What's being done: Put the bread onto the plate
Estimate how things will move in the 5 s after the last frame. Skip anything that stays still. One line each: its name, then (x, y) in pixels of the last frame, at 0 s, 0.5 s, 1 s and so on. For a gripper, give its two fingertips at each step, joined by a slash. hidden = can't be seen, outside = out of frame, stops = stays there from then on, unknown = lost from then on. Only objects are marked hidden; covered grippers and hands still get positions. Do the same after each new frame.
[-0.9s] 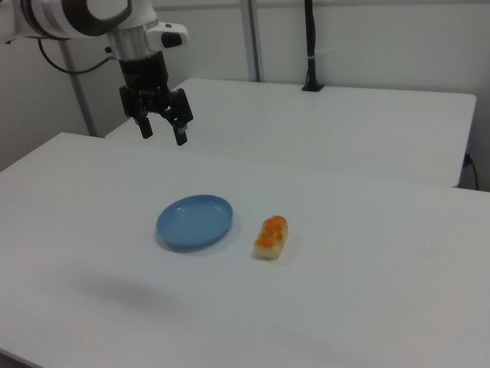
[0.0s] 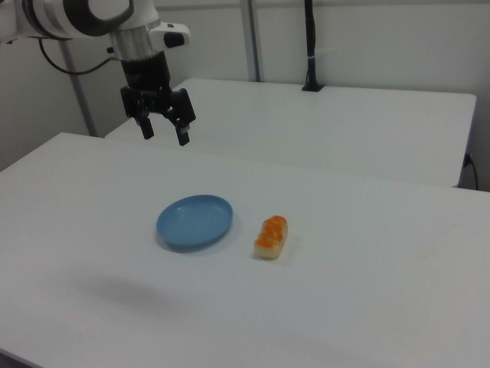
orange-topped bread roll: (271, 237) (271, 237) (271, 237) (271, 237) (271, 237) (271, 237) (271, 237) (271, 237) (269, 228) (266, 218) (218, 205)
gripper: (185, 143)/(152, 138) (198, 147)/(163, 143) (228, 160)/(192, 156) (257, 176)/(220, 172) (286, 200)/(250, 195) (306, 219)/(269, 213) (310, 239)/(274, 233) (287, 237)/(255, 229) (288, 247)/(264, 240) (283, 236)/(270, 233) (225, 203)/(212, 201)

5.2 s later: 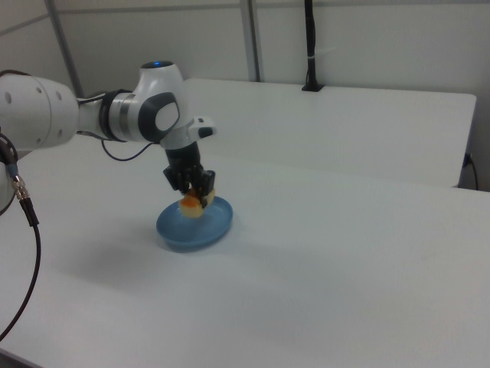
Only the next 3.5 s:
orange-topped bread roll: (197, 199) (196, 208) (195, 216) stops
gripper: (206, 206)/(194, 204) (202, 219)/(188, 217) (208, 221)/(186, 217) (211, 206)/(184, 201) (196, 178)/(167, 174) (171, 150)/(141, 146) (162, 151)/(132, 148) (162, 153)/(132, 149)

